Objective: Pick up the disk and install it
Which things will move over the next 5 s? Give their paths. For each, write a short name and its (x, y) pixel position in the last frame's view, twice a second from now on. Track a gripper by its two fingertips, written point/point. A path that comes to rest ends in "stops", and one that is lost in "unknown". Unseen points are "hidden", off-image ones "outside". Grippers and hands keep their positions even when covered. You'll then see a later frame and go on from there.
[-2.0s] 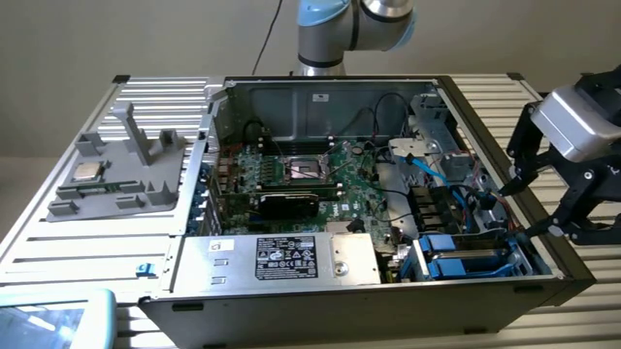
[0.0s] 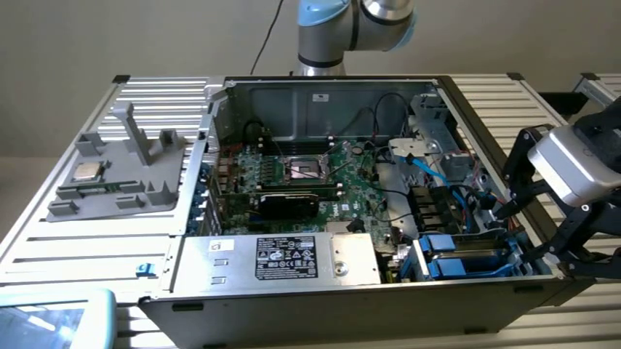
gripper: (506, 216)/(532, 253) (504, 215)/(529, 252) (500, 217)/(525, 254) (496, 218)/(520, 255) (495, 217)/(520, 254) stops

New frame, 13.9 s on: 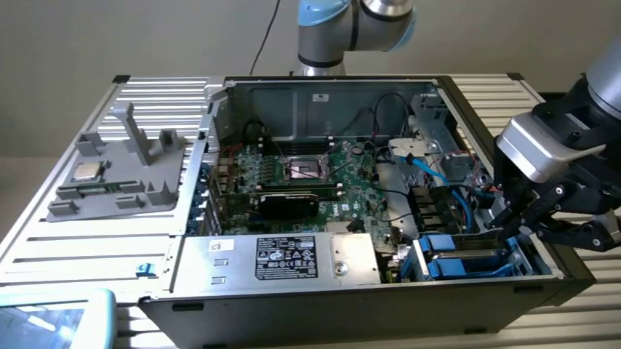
black cable connector: (483, 202) (481, 202) (480, 202) (478, 202) (476, 201) (473, 200) (471, 199) stops
gripper: (504, 224)/(508, 230) (503, 224)/(508, 230) (501, 224)/(506, 229) (500, 223)/(505, 228) (496, 219)/(501, 224) (492, 217)/(497, 222) (491, 217)/(496, 222) (490, 215)/(494, 221) (486, 209)/(490, 214) stops

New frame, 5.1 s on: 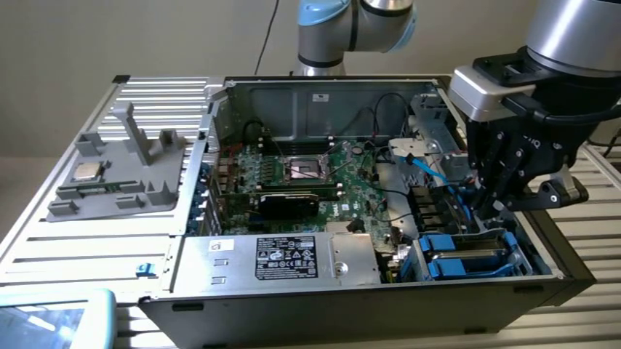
gripper: (482, 208)/(487, 213) (481, 208)/(485, 213) (480, 209)/(484, 214) (483, 212)/(487, 217) (480, 215)/(484, 220) (479, 218)/(482, 223) (481, 221)/(484, 227) (481, 224)/(484, 229) (482, 226)/(485, 232) stops

